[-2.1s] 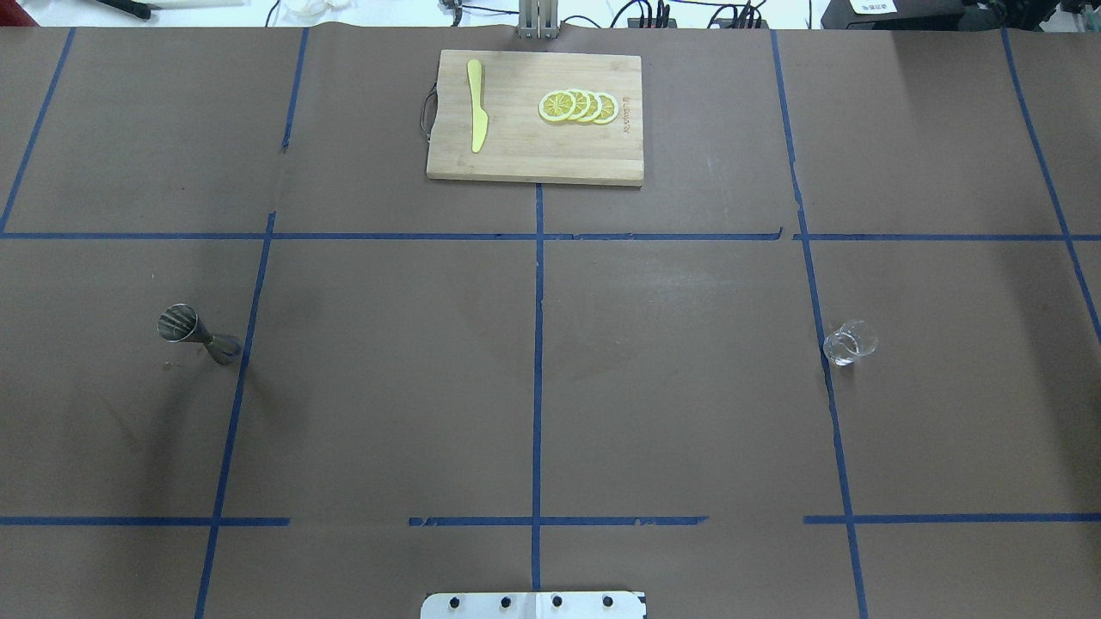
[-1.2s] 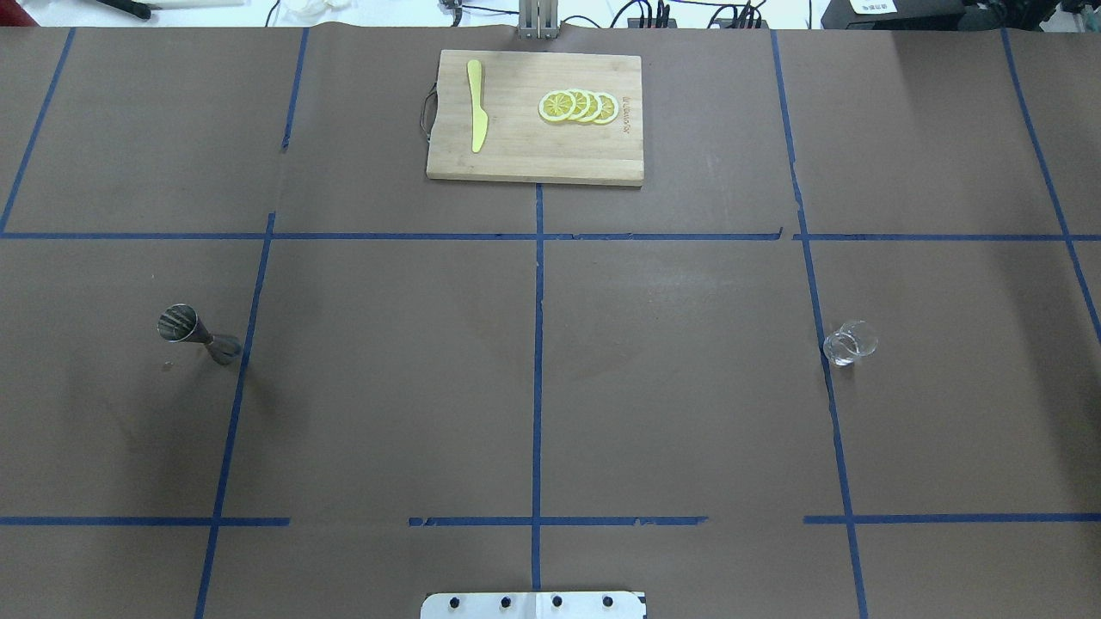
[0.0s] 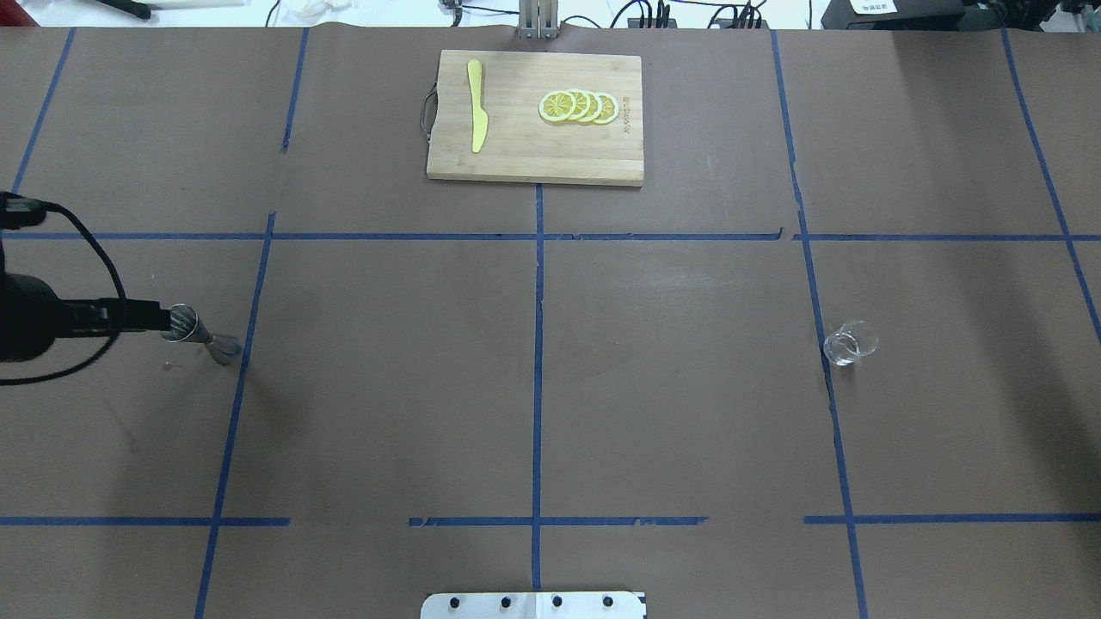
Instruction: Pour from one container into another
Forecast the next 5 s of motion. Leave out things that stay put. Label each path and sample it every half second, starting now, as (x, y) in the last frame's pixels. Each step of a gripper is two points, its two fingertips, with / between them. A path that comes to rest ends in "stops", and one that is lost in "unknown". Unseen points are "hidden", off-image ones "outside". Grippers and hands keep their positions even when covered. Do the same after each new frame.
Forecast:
steel double-cone jigger: (200, 335) (200, 335) (200, 335) (200, 335) (200, 335) (200, 335) (200, 335) (199, 335) (197, 333) (196, 322) (243, 300)
robot's left gripper: (95, 325)/(168, 321) (152, 376)/(223, 367) (154, 378)/(225, 366) (165, 357)/(233, 344) (173, 345)/(240, 334) (184, 338)/(246, 329) (182, 335)/(234, 326) (189, 334)/(229, 327) (201, 330)/(220, 326) (207, 318)/(223, 314) (250, 297)/(266, 294)
robot's right gripper: outside (1057, 203)/outside (1008, 246)/(1085, 252) (991, 285)/(1071, 295) (974, 307)/(1053, 320) (965, 312)/(1044, 325) (964, 312)/(1043, 325) (964, 312)/(1044, 326) (964, 312)/(1044, 326) (965, 311)/(1044, 325) (950, 298)/(1028, 305)

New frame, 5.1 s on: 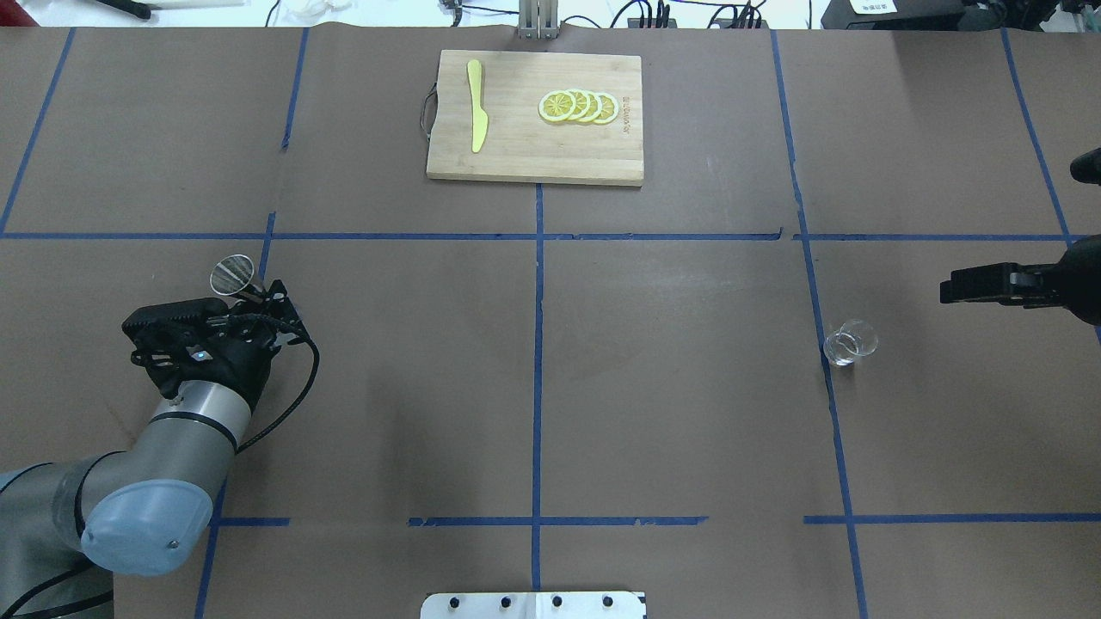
steel double-cone jigger: (256, 294) (284, 270) (298, 260) stops
robot's left gripper: (266, 290)/(282, 288) (293, 262)/(310, 263) (311, 253)/(328, 254) stops
robot's right gripper: (943, 294)/(1020, 299) (906, 296)/(979, 296) (864, 331)/(935, 328) (862, 337)/(929, 332) (844, 345)/(910, 338) (833, 353)/(899, 344) (816, 356)/(880, 346) (819, 356)/(879, 346) (816, 347)/(876, 337) (811, 332)/(871, 322) (813, 333)/(873, 323)

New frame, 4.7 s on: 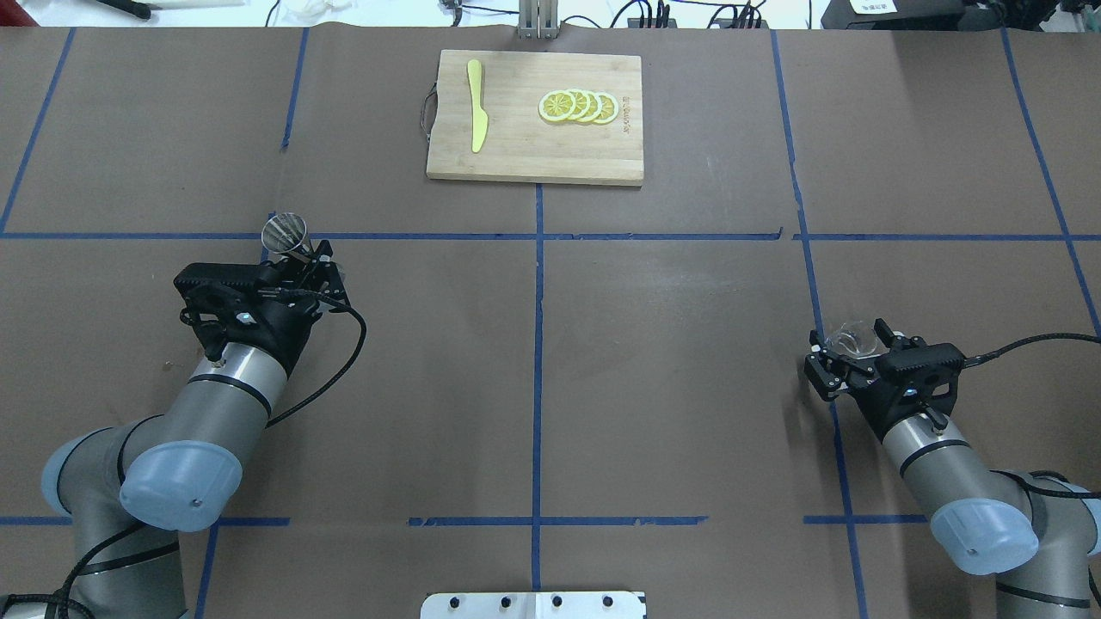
steel double-cone jigger: (305, 254) (305, 254) (305, 254) (304, 254) (303, 252) (303, 252) (304, 251) (340, 252) (413, 273) (474, 289) (512, 293)
small clear glass beaker: (850, 344) (850, 344) (850, 344) (850, 344) (850, 344) (850, 343) (843, 336) (830, 307) (782, 270) (722, 243) (688, 231)
robot's left gripper: (314, 248)/(331, 248) (315, 247)/(331, 248) (315, 247)/(331, 248) (315, 247)/(331, 248) (313, 245)/(330, 246) (313, 244)/(329, 245) (313, 244)/(330, 245) (342, 247)/(359, 248) (422, 263)/(438, 266) (480, 293)/(495, 299) (511, 283)/(526, 291)
robot's right gripper: (812, 333)/(872, 323) (815, 333)/(873, 323) (815, 333)/(873, 323) (814, 336)/(872, 326) (811, 341)/(868, 331) (820, 337)/(855, 330) (815, 331)/(849, 324) (799, 307)/(833, 296) (759, 270)/(793, 252) (680, 243)/(712, 221) (666, 241)/(699, 219)

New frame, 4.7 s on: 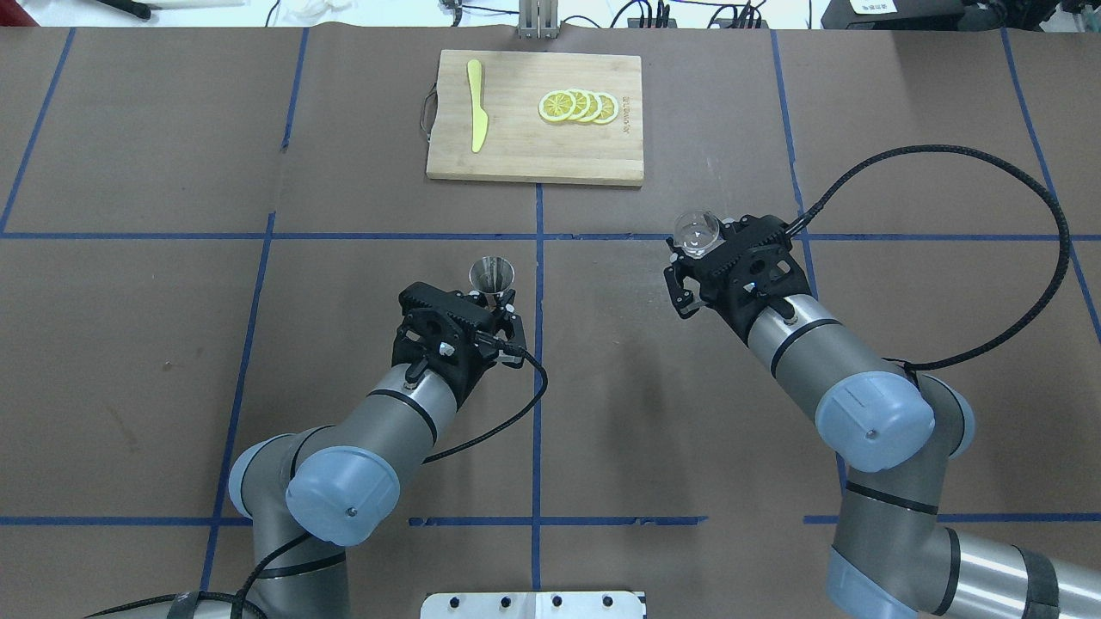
steel double-cone jigger: (497, 294) (523, 293) (548, 291) (569, 291) (586, 291) (594, 289) stops
small clear glass beaker: (697, 234) (682, 228) (668, 223) (658, 216) (653, 208) (645, 203) (637, 201) (630, 203) (630, 211) (626, 217) (623, 220)
robot's left gripper: (497, 290)/(512, 297) (520, 282)/(535, 290) (548, 287)/(561, 297) (570, 286)/(583, 296) (584, 286)/(597, 296) (590, 284)/(603, 294) stops
robot's right gripper: (670, 240)/(703, 218) (658, 243)/(690, 220) (641, 238)/(674, 211) (642, 228)/(673, 196) (639, 219)/(668, 184) (638, 214)/(662, 175) (631, 212)/(652, 173) (627, 216)/(646, 175) (627, 221)/(643, 181) stops

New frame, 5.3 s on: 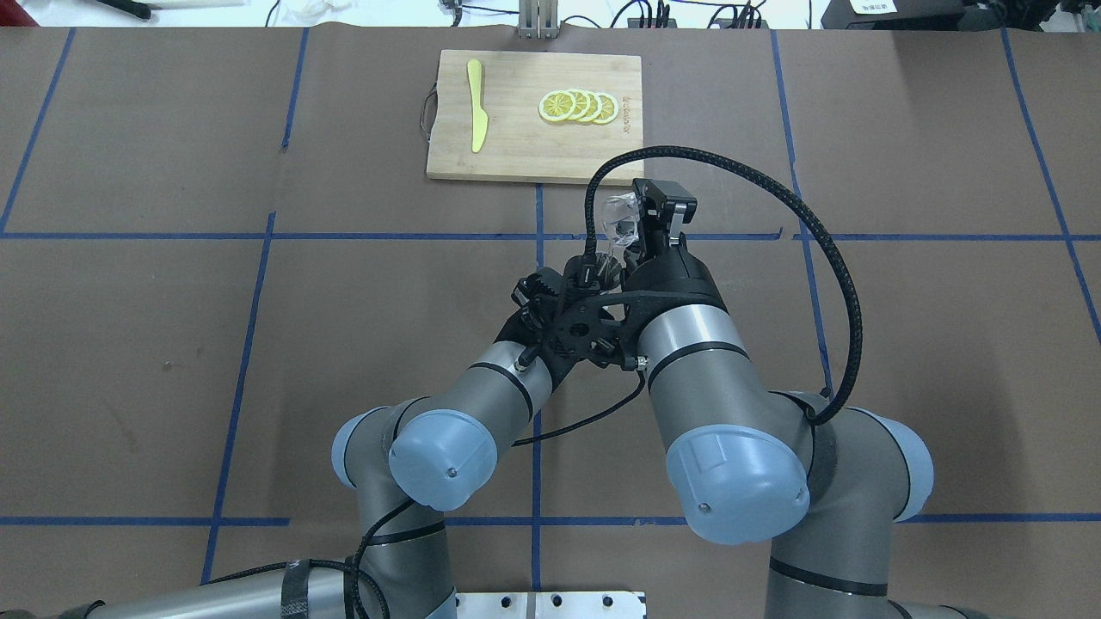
steel double-cone jigger: (595, 289) (595, 289) (597, 289) (597, 289) (597, 289) (598, 289) (599, 289) (597, 286) (586, 279) (549, 265) (510, 250)
small clear glass beaker: (624, 217) (626, 211) (625, 207) (623, 205) (620, 203) (610, 198) (614, 186) (626, 173) (650, 163) (704, 161) (759, 161)
robot's left gripper: (593, 284)/(606, 294) (594, 286)/(607, 296) (594, 286)/(607, 297) (593, 287)/(606, 297) (593, 287)/(606, 298) (596, 286)/(609, 296) (598, 285)/(611, 295) (599, 283)/(613, 293) (600, 272)/(613, 283) (579, 262)/(594, 273) (511, 242)/(526, 252)
robot's right gripper: (627, 222)/(638, 183) (630, 212)/(640, 174) (630, 207)/(638, 169) (629, 203)/(637, 164) (627, 201)/(636, 163) (614, 196)/(626, 157) (612, 189)/(632, 150) (616, 177)/(646, 141) (626, 167)/(669, 142) (673, 140)/(721, 125) (724, 161)/(771, 154)

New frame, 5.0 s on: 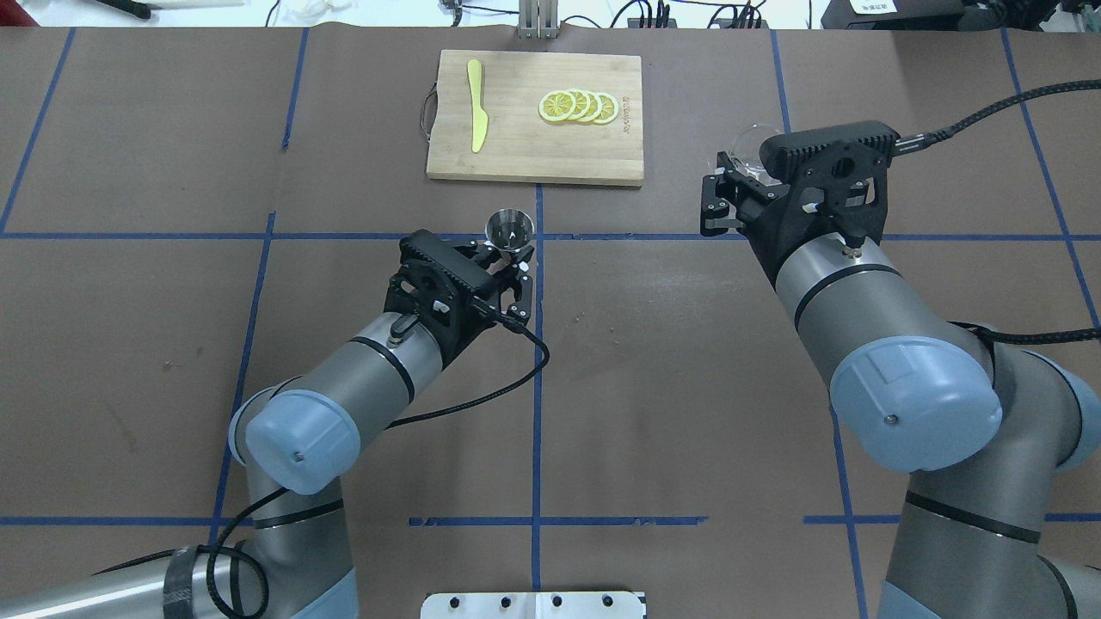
steel double-cone jigger: (513, 251) (411, 225) (307, 210) (208, 211) (149, 217) (145, 235) (171, 267) (195, 298) (204, 304) (207, 310) (207, 313)
small clear glass beaker: (757, 160) (818, 197) (853, 214) (887, 228) (899, 236) (895, 244) (888, 252) (881, 260) stops
robot's left gripper: (514, 243)/(528, 253) (414, 216)/(429, 224) (303, 199)/(319, 205) (218, 212)/(234, 215) (148, 205)/(165, 204) (164, 238)/(180, 237) (201, 277)/(217, 277) (208, 287)/(224, 288) (206, 294)/(229, 294) stops
robot's right gripper: (723, 159)/(770, 152) (782, 198)/(824, 202) (814, 208)/(854, 216) (851, 222)/(888, 229) (865, 230)/(902, 234) (857, 240)/(893, 242) (850, 248)/(886, 249) (844, 254)/(880, 255) stops

